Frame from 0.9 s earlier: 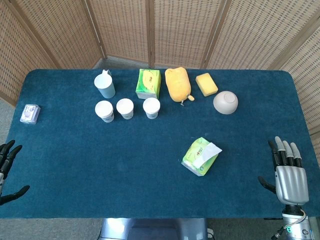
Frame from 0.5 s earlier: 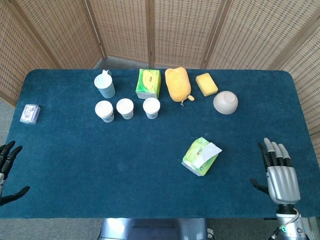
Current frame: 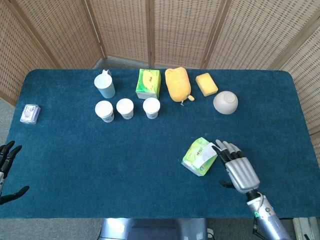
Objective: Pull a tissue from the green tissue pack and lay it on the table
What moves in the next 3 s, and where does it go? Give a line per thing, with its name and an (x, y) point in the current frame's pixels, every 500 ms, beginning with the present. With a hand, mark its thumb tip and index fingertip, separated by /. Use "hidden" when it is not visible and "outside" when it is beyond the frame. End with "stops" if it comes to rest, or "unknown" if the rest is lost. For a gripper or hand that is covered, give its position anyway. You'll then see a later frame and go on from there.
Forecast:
white tissue: (206, 155) (205, 156) (196, 156) (171, 155) (140, 166) (157, 166) (157, 166)
left robot hand: (29, 187)/(22, 146) (28, 185)/(20, 144) (28, 185)/(19, 143) (29, 185)/(21, 144) (27, 185)/(19, 143) (29, 185)/(22, 145) (33, 188)/(28, 147)
right robot hand: (220, 181)/(212, 146) (207, 165)/(202, 148) (194, 154)/(189, 145) (168, 144)/(162, 136) (135, 160)/(129, 154) (144, 153)/(126, 134) (205, 161)/(197, 131)

